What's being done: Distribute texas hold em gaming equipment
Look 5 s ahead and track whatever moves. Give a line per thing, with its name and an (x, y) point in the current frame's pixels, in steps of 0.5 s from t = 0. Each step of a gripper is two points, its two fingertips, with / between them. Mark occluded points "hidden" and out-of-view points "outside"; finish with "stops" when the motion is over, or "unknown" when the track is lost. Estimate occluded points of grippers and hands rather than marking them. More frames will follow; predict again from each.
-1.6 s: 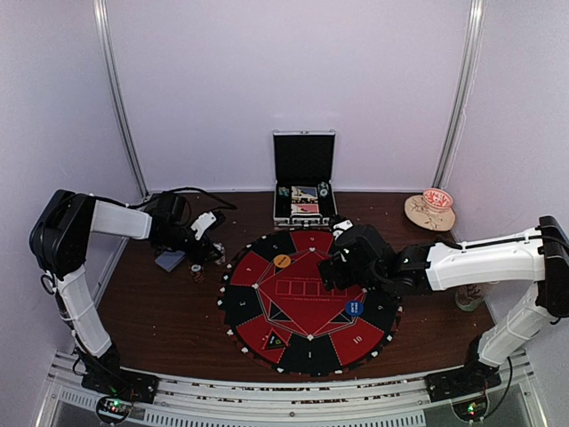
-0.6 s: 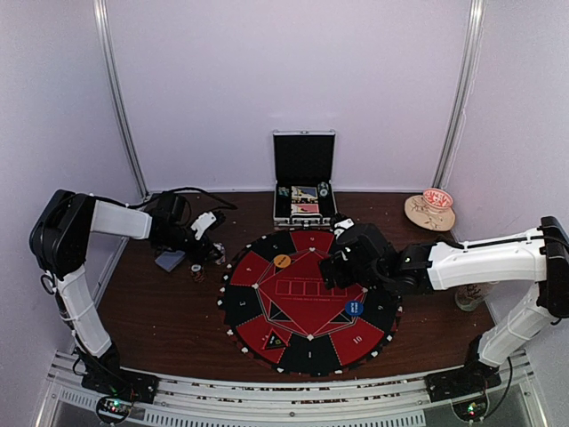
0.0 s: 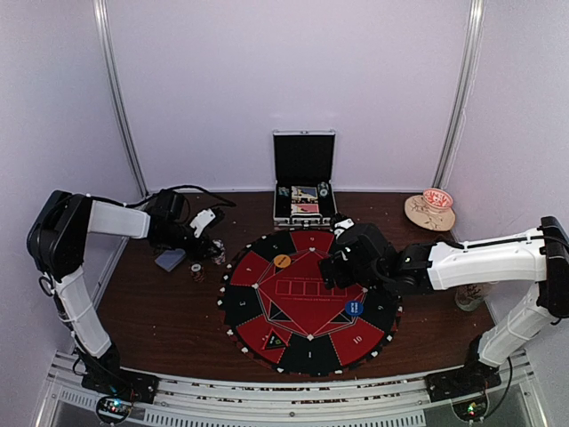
blue and white poker chip: (216, 245) (253, 270) (290, 296) (326, 321) (332, 326) (336, 330) (341, 333) stops
robot's left gripper: (214, 244)/(220, 252) (219, 235)/(224, 244) (280, 271)/(281, 284) (327, 318)/(326, 332) (343, 329)/(342, 342) (343, 324)/(341, 350) (331, 284)/(332, 321) (241, 204)/(257, 232) (211, 217)/(228, 237) (207, 222)/(224, 240) (209, 228)/(225, 245)
robot's right gripper: (320, 264)/(355, 250) (333, 257)/(368, 246) (368, 236)/(403, 237) (375, 234)/(410, 236) (375, 234)/(409, 237) (375, 233)/(409, 236) (375, 232)/(409, 235) (373, 233)/(407, 236) (370, 236)/(404, 238) stops

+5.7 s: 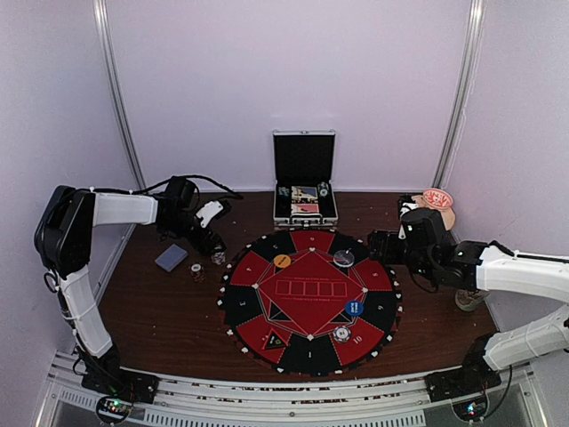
blue and white poker chip: (218, 252) (218, 252) (218, 252) (218, 252) (218, 252) (218, 248) (228, 243) (252, 256) (261, 262) stops
robot's left gripper: (212, 234)/(224, 249) (212, 238)/(223, 252) (213, 243)/(223, 257) (214, 247)/(223, 259) (216, 249)/(221, 256) (214, 246)/(220, 254) (229, 242)/(234, 251) (251, 257)/(256, 266) (259, 259)/(264, 268) (259, 258)/(266, 270) (251, 239)/(262, 260)

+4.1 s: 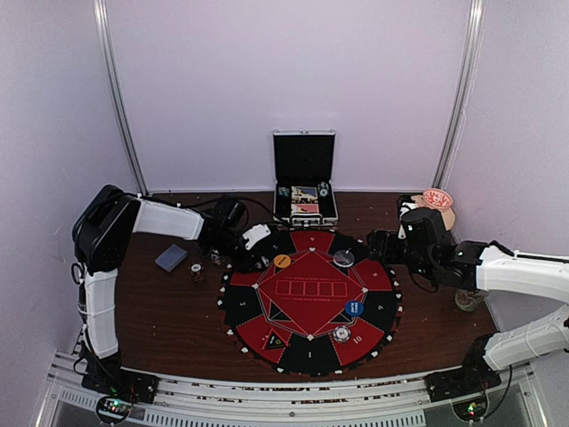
robot's left gripper: (259, 260)/(264, 268) (259, 257)/(266, 271) (249, 236)/(261, 257) (218, 230)/(231, 248) (215, 239)/(227, 255) (214, 244)/(225, 260) (215, 245)/(224, 259) stops

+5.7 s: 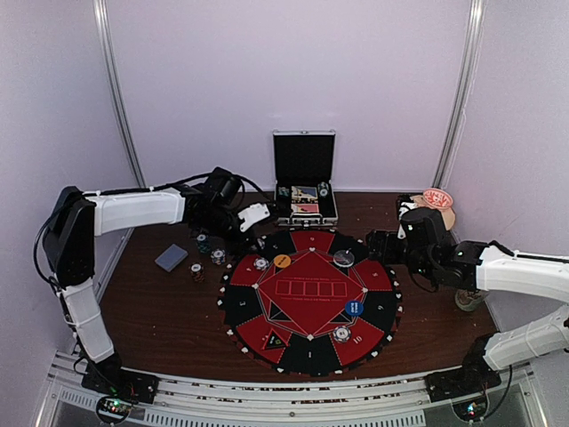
blue and white poker chip: (257, 243) (313, 256) (354, 262) (364, 264) (363, 266) (363, 266) (362, 266) (361, 266) (360, 266) hidden hidden
robot's left gripper: (256, 241)/(260, 251) (313, 253)/(317, 264) (354, 263)/(358, 275) (366, 259)/(369, 270) (364, 259)/(367, 271) (363, 260)/(366, 271) (361, 254)/(367, 274) (361, 249)/(369, 280) (340, 218)/(350, 255) (228, 200)/(246, 228) (203, 226)/(218, 250)
robot's right gripper: (367, 237)/(401, 238) (381, 227)/(414, 232) (403, 212)/(435, 224) (411, 209)/(441, 222) (410, 210)/(439, 223) (410, 210)/(439, 222) (410, 210)/(439, 222) (409, 211)/(438, 223) (396, 215)/(428, 225) (346, 225)/(381, 225) (341, 252)/(371, 245)

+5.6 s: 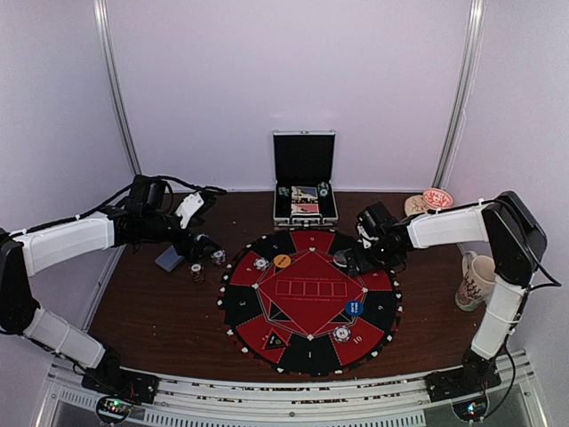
robot's left gripper: (203, 223)/(219, 248) (204, 222)/(220, 247) (204, 222)/(220, 247) (204, 222)/(220, 247) (204, 222)/(220, 247) (204, 223)/(220, 247) (202, 225)/(219, 249) (198, 232)/(216, 253) (190, 231)/(210, 249) (186, 223)/(206, 239) (193, 228)/(212, 242)
robot's right gripper: (349, 268)/(378, 261) (351, 269)/(379, 263) (351, 269)/(376, 263) (353, 267)/(374, 262) (355, 266)/(374, 262) (355, 266)/(374, 262) (350, 240)/(380, 237) (361, 247)/(395, 242) (366, 249)/(400, 246) stops

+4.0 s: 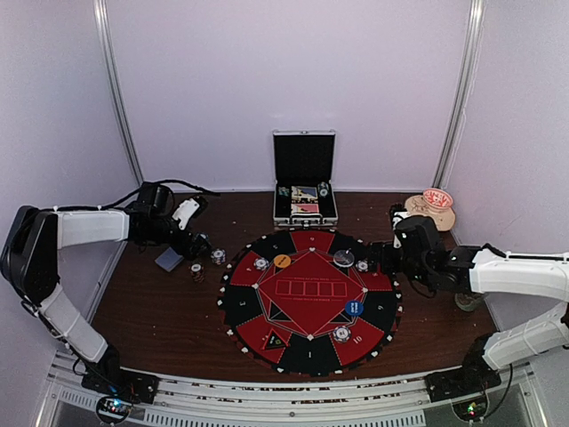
green poker chip: (202, 238) (202, 238) (202, 238) (202, 238) (202, 238) (202, 238) (202, 238) (199, 234) (220, 227) (279, 271) (332, 321)
robot's left gripper: (189, 230)/(209, 248) (186, 223)/(207, 238) (193, 229)/(212, 243) (194, 229)/(211, 241) (195, 230)/(210, 241) (196, 232)/(208, 241) (199, 235)/(207, 241) (198, 229)/(206, 235) (212, 220)/(219, 228) (291, 278)/(292, 293) (348, 329)/(345, 345)
robot's right gripper: (366, 249)/(400, 246) (364, 252)/(398, 248) (364, 252)/(398, 248) (364, 252)/(398, 248) (364, 252)/(398, 248) (364, 252)/(398, 248) (364, 251)/(398, 248) (365, 251)/(398, 247) (368, 250)/(402, 247) (384, 240)/(418, 242) (393, 234)/(427, 239)

